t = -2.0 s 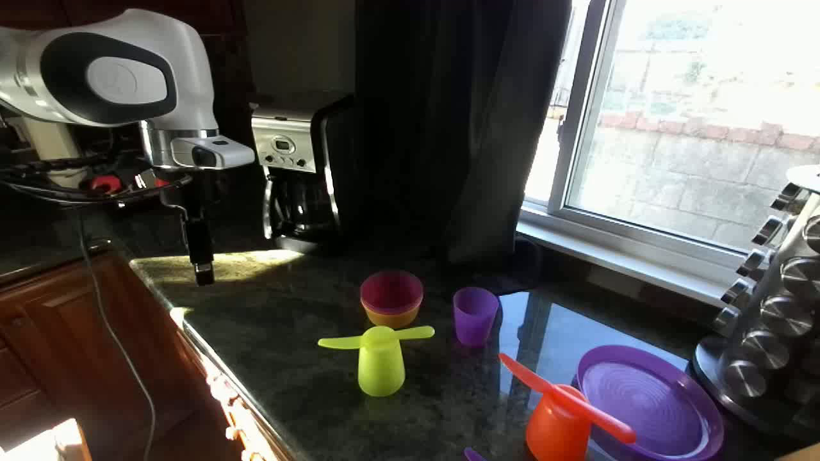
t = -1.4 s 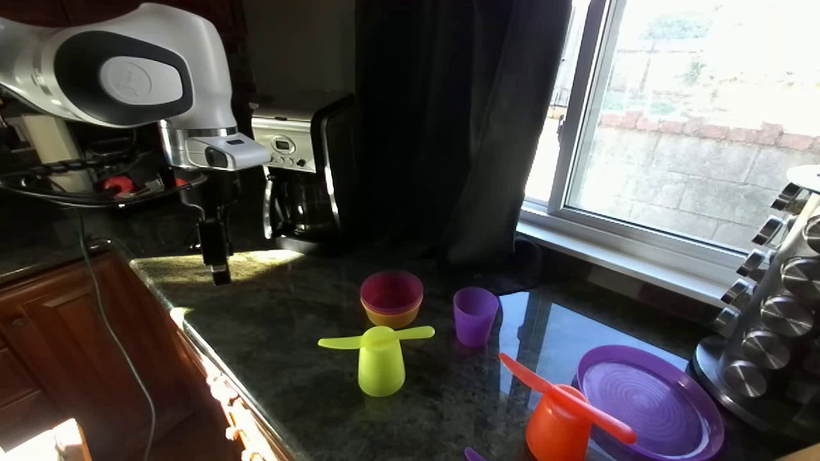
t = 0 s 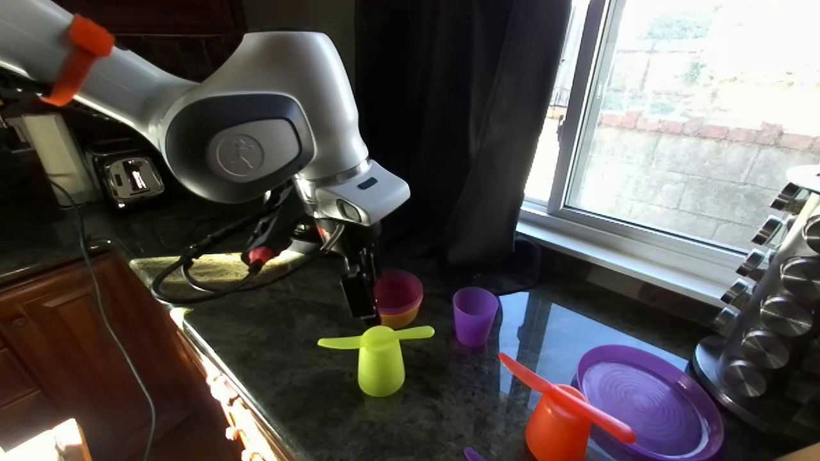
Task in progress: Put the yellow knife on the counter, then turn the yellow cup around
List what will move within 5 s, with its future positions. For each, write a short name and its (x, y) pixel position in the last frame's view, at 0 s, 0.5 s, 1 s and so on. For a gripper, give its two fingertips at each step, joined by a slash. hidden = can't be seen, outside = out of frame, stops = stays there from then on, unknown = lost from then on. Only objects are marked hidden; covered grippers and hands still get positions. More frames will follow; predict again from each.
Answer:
yellow plastic knife: (377, 338) (377, 338) (377, 338) (377, 338) (378, 340) (382, 348) (385, 357) (398, 377) (409, 396) (411, 403) (413, 405)
gripper: (376, 322)/(377, 280) (381, 329)/(379, 287) (398, 347)/(391, 303) (412, 356)/(404, 314) (414, 352)/(409, 332) (415, 346)/(413, 336) (434, 343)/(428, 333) (446, 359)/(437, 350) (454, 378)/(444, 369) (451, 384)/(442, 374) (463, 390)/(437, 364)

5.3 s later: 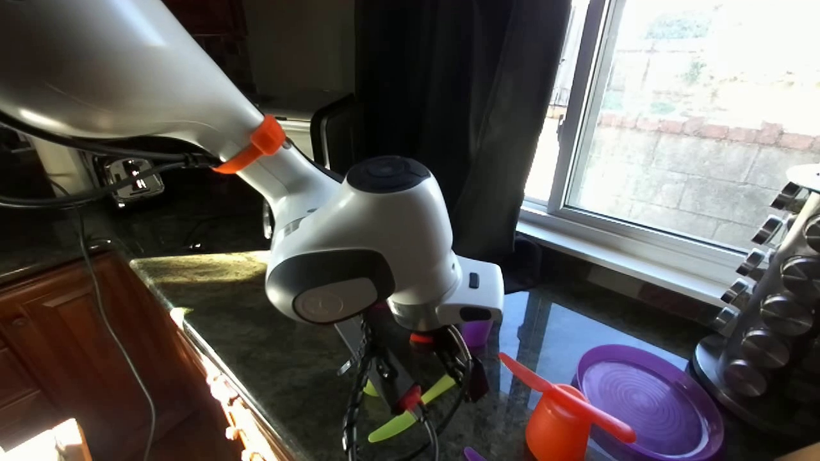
gripper: (468, 393)/(431, 352) (443, 399)/(422, 346) (413, 393)/(416, 340) (403, 391)/(419, 343) (397, 394)/(416, 349) (390, 398)/(409, 355) (386, 402)/(406, 359) (384, 397)/(405, 355) (381, 398)/(402, 357) (385, 390)/(401, 359) (386, 386)/(400, 356)

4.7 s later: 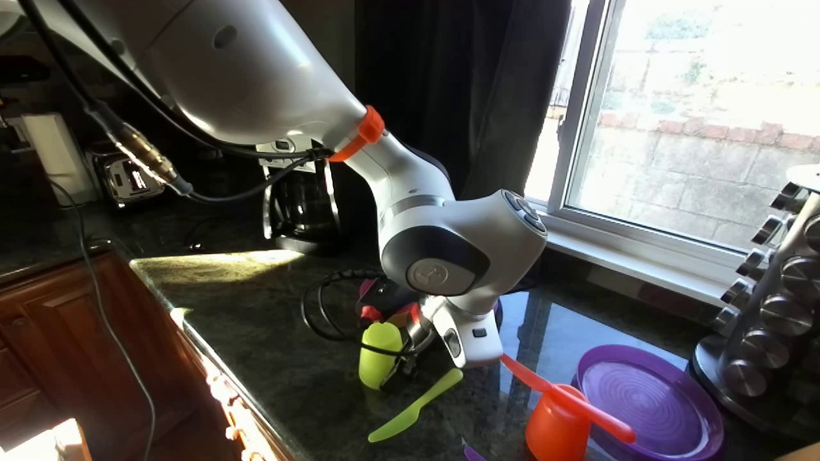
yellow plastic cup: (382, 356) (382, 343) (388, 340) (398, 342) (399, 343) (394, 348) (378, 352) (356, 356) (348, 351) (350, 339) (353, 335)
gripper: (386, 390)/(401, 359) (389, 377)/(402, 346) (406, 360)/(414, 326) (416, 359)/(423, 324) (422, 364)/(428, 328) (415, 364)/(421, 330) (405, 376)/(413, 339) (402, 380)/(414, 334) (395, 405)/(412, 355) (356, 429)/(378, 375) (380, 388)/(401, 333)

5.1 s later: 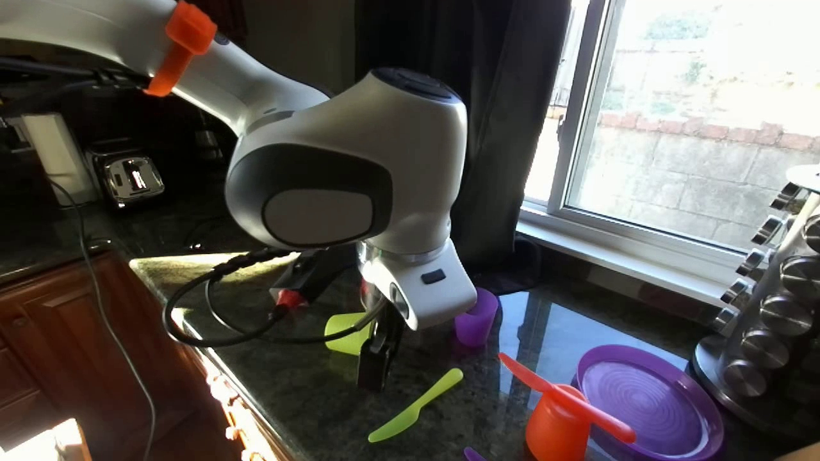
yellow plastic cup: (354, 334) (354, 334) (354, 334) (354, 334) (353, 336) (355, 337) (369, 332) (375, 332) (384, 334) (401, 337) (409, 339)
gripper: (379, 386)/(399, 331) (371, 385)/(390, 334) (363, 383)/(381, 338) (359, 379)/(375, 342) (357, 371)/(363, 358) (370, 358)/(371, 356) (391, 349)/(391, 348) (398, 342)/(398, 340) (402, 340)/(402, 338) (416, 340)/(416, 339) (421, 344)/(421, 342)

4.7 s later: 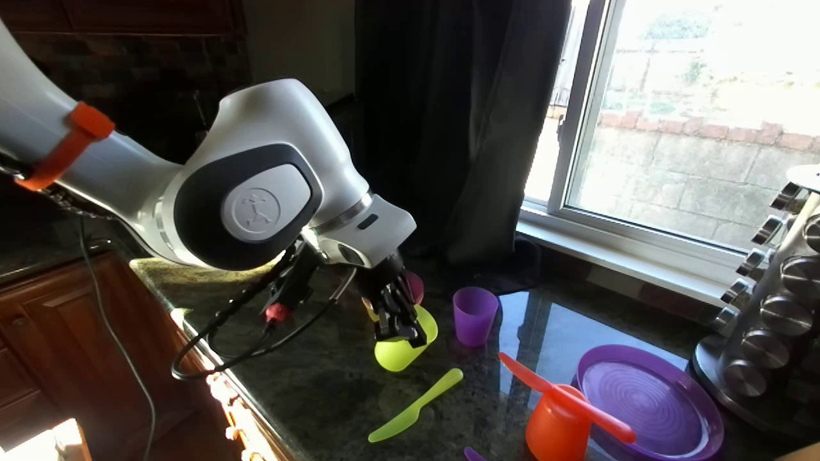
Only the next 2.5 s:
yellow plastic cup: (406, 338) (410, 340) (414, 342) (410, 355) (406, 361) (406, 361)
gripper: (420, 342)/(420, 341) (420, 344)/(420, 342) (419, 347)/(419, 346) (415, 366)/(418, 356) (408, 374)/(424, 335) (413, 373)/(418, 322)

